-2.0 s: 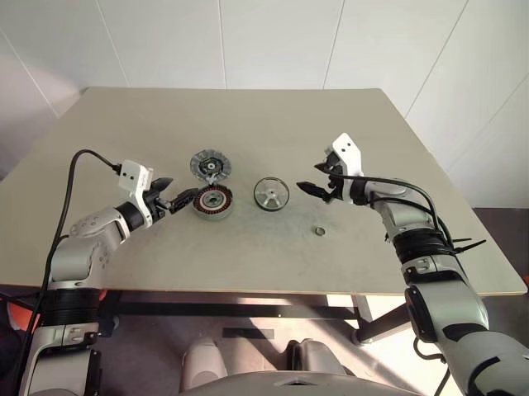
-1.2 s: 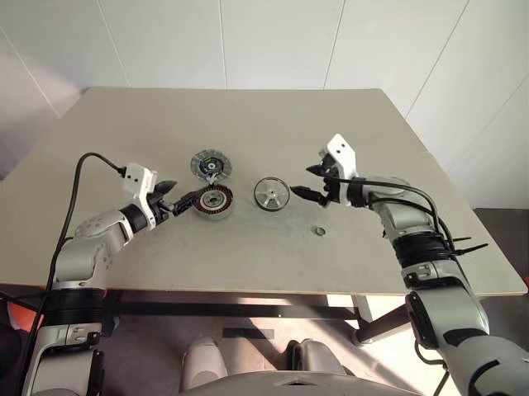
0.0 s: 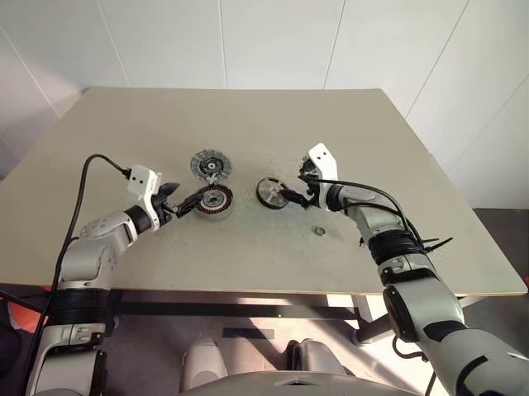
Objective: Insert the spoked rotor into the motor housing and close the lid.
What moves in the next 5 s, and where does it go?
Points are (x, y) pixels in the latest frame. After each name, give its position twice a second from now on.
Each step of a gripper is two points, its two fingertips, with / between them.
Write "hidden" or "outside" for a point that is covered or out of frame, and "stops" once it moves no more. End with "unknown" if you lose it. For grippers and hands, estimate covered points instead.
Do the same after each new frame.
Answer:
silver spoked rotor: (273, 193) (272, 194) (272, 194) (272, 193) (272, 192) (272, 191) (279, 184) (288, 174) (305, 179) (301, 177) hidden
right gripper: (298, 177)/(279, 191) (295, 170)/(277, 186) (294, 178)/(277, 196) (293, 181)/(278, 197) (291, 183)/(279, 195) (289, 186)/(281, 194) (290, 184)/(286, 190) (300, 175)/(297, 180) (315, 177)/(312, 184) (296, 170)/(287, 182) (257, 185)/(253, 203)

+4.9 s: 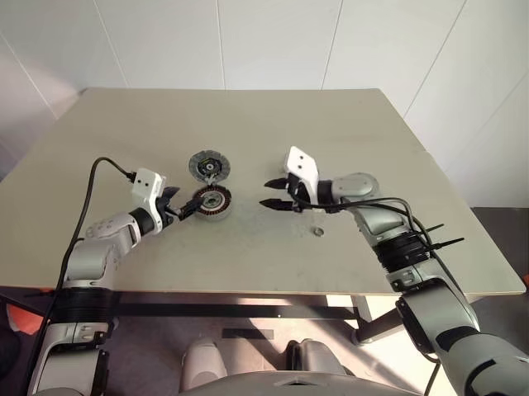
motor housing with copper coils: (213, 202) (213, 202) (212, 202) (212, 202) (211, 202) (210, 203) (217, 199) (226, 196) (238, 192) (250, 189) (244, 183)
round grey motor lid: (209, 167) (209, 167) (209, 167) (209, 167) (206, 168) (204, 169) (223, 170) (238, 167) (254, 168) (267, 171) (264, 164)
left gripper: (180, 188)/(205, 198) (174, 193)/(198, 203) (168, 194)/(193, 203) (168, 193)/(193, 202) (167, 192)/(193, 201) (164, 191)/(191, 199) (163, 191)/(189, 199) (163, 191)/(190, 199) (166, 192)/(193, 200) stops
right gripper: (264, 185)/(259, 202) (231, 188)/(232, 209) (217, 198)/(217, 225) (215, 199)/(215, 227) (215, 196)/(217, 219) (215, 198)/(219, 216) (220, 198)/(225, 215) (229, 195)/(234, 213) (240, 192)/(244, 210) (248, 188)/(250, 207) (245, 183)/(246, 202)

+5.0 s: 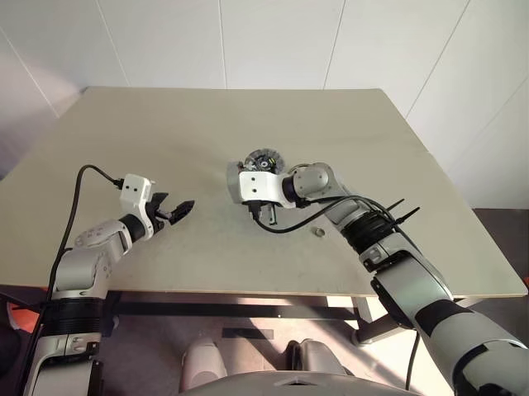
motor housing with copper coils: (244, 183) (274, 188) (271, 201) (246, 206) (251, 208) stops
round grey motor lid: (264, 164) (293, 165) (289, 176) (240, 173) (250, 176) (252, 175) stops
right gripper: (245, 183)/(246, 202) (276, 189)/(281, 207) (275, 201)/(282, 219) (264, 199)/(268, 229) (275, 195)/(275, 223) (298, 202)/(293, 231) (321, 210)/(311, 238) (321, 214)/(315, 232) (323, 218)/(320, 234) (329, 222)/(325, 238) (329, 223)/(325, 240)

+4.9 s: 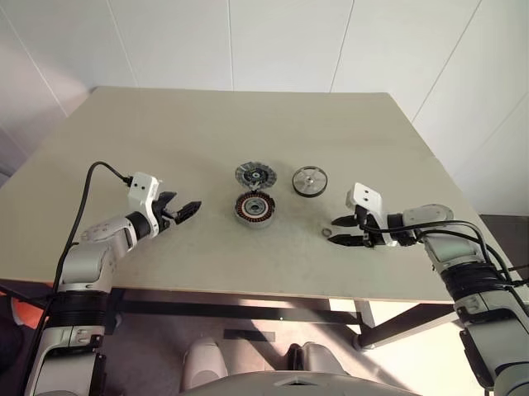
small metal ring: (326, 233) (326, 232) (326, 232) (326, 230) (306, 214) hidden hidden hidden hidden (250, 205) (250, 205)
right gripper: (331, 223)/(326, 239) (322, 224)/(319, 241) (320, 223)/(317, 239) (320, 223)/(317, 235) (300, 209)/(298, 218) (264, 197)/(263, 206) (244, 196)/(242, 204) (244, 197)/(242, 205) (244, 197)/(243, 204) (244, 196)/(243, 202) (248, 200)/(247, 206)

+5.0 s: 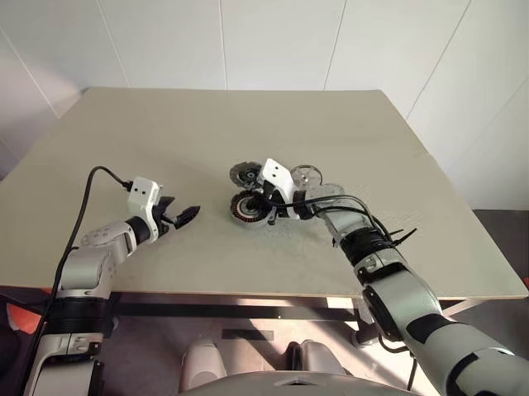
silver spoked rotor: (305, 180) (305, 180) (305, 180) (307, 180) (308, 167) (307, 145) (304, 125) (276, 181) (256, 207) (254, 204) (250, 202)
right gripper: (248, 200)/(247, 206) (287, 182)/(284, 186) (322, 158)/(319, 162) (320, 168)/(318, 172) (318, 161)/(316, 165) (316, 142)/(314, 146) (312, 126)/(310, 130) (286, 181)/(283, 186) (265, 205)/(263, 209) (262, 200)/(260, 204) (258, 196)/(255, 201)

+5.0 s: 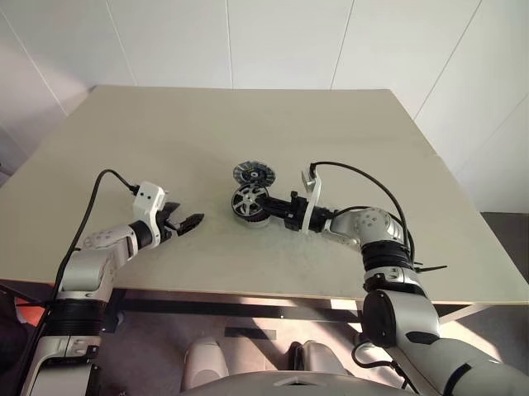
silver spoked rotor: (250, 202) (242, 213) (246, 211) (250, 200) (250, 201) (250, 201) (249, 201) (249, 201) (249, 202) stops
right gripper: (258, 196)/(255, 201) (250, 191)/(248, 196) (266, 181)/(264, 186) (259, 201)/(256, 206) (257, 194)/(254, 199) (256, 189)/(252, 197) (255, 189)/(247, 201) (252, 191)/(244, 203) (251, 193)/(246, 200) (254, 192)/(251, 198) (256, 193)/(252, 199)

